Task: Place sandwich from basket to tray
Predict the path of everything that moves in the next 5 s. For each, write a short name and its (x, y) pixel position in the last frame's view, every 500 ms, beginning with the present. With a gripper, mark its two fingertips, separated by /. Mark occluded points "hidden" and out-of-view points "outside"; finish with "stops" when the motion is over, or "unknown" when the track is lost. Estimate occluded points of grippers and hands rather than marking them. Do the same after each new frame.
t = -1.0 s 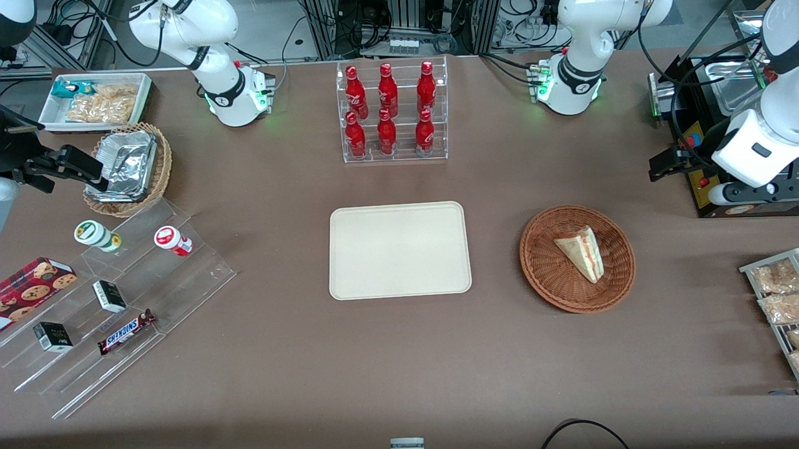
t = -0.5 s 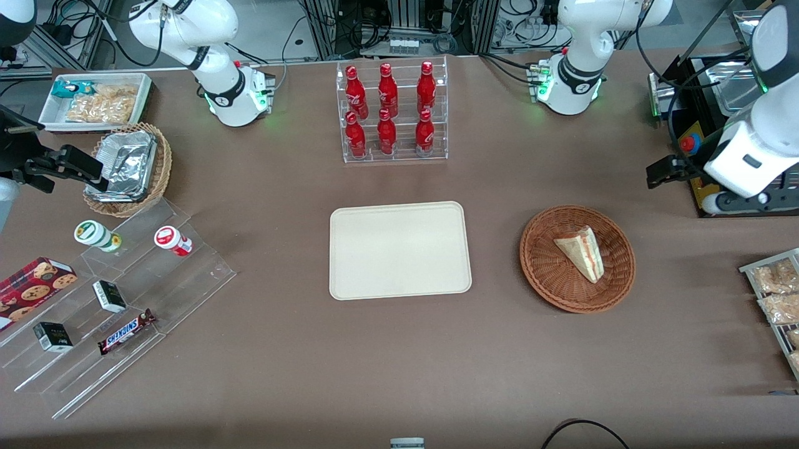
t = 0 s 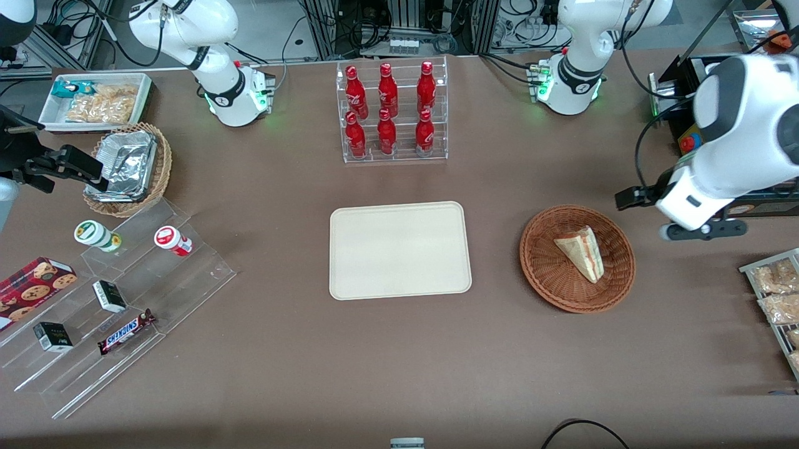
triangular sandwich: (582, 252) (582, 252) (582, 252) (582, 252) (582, 252) (582, 252) (583, 250) (576, 245) (533, 247) (472, 253) (421, 252)
gripper: (623, 205)/(667, 201) (599, 221)/(638, 216) (591, 228)/(625, 216) (582, 241)/(608, 219) (576, 250)/(601, 229) (574, 252)/(596, 232) (583, 237)/(591, 231) (580, 228)/(585, 225) (537, 228)/(543, 228) (476, 236)/(481, 236) (421, 235)/(426, 235)

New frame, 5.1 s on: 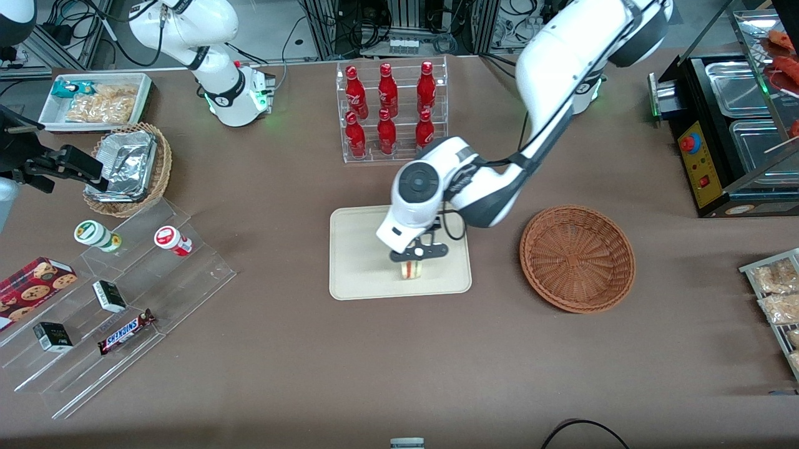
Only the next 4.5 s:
gripper: (412, 235)/(417, 234) (397, 232)/(402, 231) (391, 234)/(409, 231) (389, 236)/(423, 229) (432, 248)/(467, 234) (491, 243)/(529, 231) (540, 215)/(581, 206) (576, 192)/(621, 187) (618, 173)/(666, 170) (665, 177)/(717, 173)

